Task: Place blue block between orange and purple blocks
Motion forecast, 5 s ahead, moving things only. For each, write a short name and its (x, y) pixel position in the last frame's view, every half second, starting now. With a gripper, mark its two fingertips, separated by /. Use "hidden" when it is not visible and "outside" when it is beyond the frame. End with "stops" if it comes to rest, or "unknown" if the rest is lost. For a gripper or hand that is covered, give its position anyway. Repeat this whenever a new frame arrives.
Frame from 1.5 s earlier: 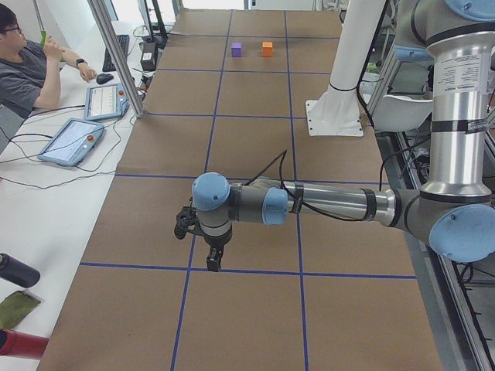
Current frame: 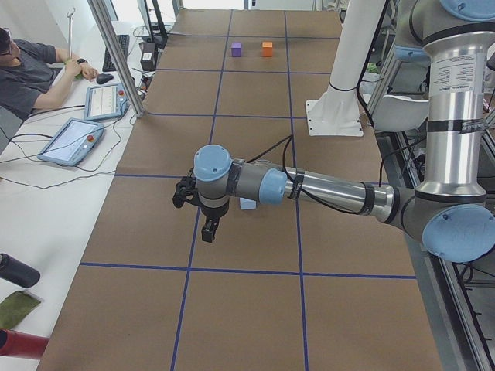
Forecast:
light blue block: (247, 199) (247, 199) (247, 199) (247, 199) (247, 194) (245, 167) (243, 140) (242, 118) (247, 114) stops
robot's left gripper: (211, 238)/(221, 213) (223, 220)/(226, 197) (237, 207)/(237, 188) (246, 205)/(245, 187) (247, 208)/(247, 191) (242, 191)/(242, 181) (236, 145)/(237, 137) (242, 121)/(242, 114) (246, 117)/(247, 111) (243, 113)/(245, 102) (231, 135)/(237, 123)
robot's right gripper: (255, 8)/(254, 2) (255, 9)/(254, 2) (255, 9)/(254, 2) (255, 9)/(254, 2) (255, 9)/(254, 2) (255, 9)/(254, 2) (255, 9)/(254, 3) (254, 9)/(252, 3) (254, 9)/(252, 5) (253, 8)/(250, 3) (247, 11)/(244, 6)

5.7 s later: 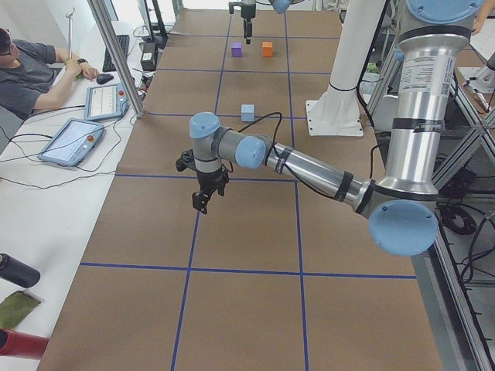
light blue block: (247, 113) (247, 113) (247, 113) (247, 113) (247, 113) (246, 106) (243, 87) (242, 58) (245, 46) (251, 43) (252, 44)
robot's left gripper: (205, 212)/(221, 196) (211, 270)/(224, 244) (220, 278)/(232, 250) (220, 277)/(232, 250) (224, 278)/(236, 250) (225, 278)/(237, 250) (233, 283)/(242, 254) (232, 277)/(239, 248) stops
robot's right gripper: (248, 45)/(246, 40) (253, 75)/(251, 67) (248, 97)/(246, 87) (247, 112)/(246, 101) (247, 120)/(245, 109) (246, 119)/(245, 112) (242, 95)/(242, 89) (240, 62)/(239, 57) (248, 49)/(247, 44) (253, 47)/(253, 42) (251, 51)/(252, 47)

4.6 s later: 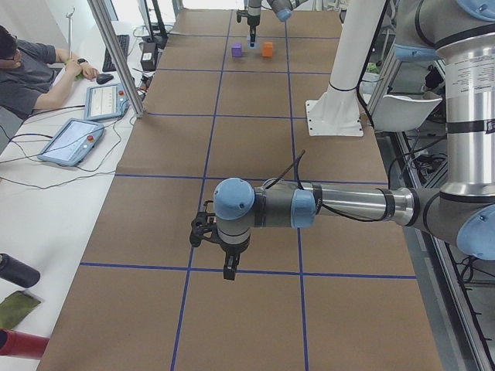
robot's left gripper: (232, 274)/(238, 245) (231, 273)/(238, 245) (231, 274)/(238, 245) (231, 274)/(238, 245) (231, 274)/(238, 245) (231, 274)/(238, 245) (229, 275)/(237, 246) (221, 273)/(230, 245) stops
robot's right gripper: (253, 48)/(253, 44) (251, 52)/(251, 48) (251, 53)/(251, 49) (251, 52)/(250, 46) (251, 41)/(250, 35) (251, 14)/(249, 8) (256, 7)/(253, 0) stops

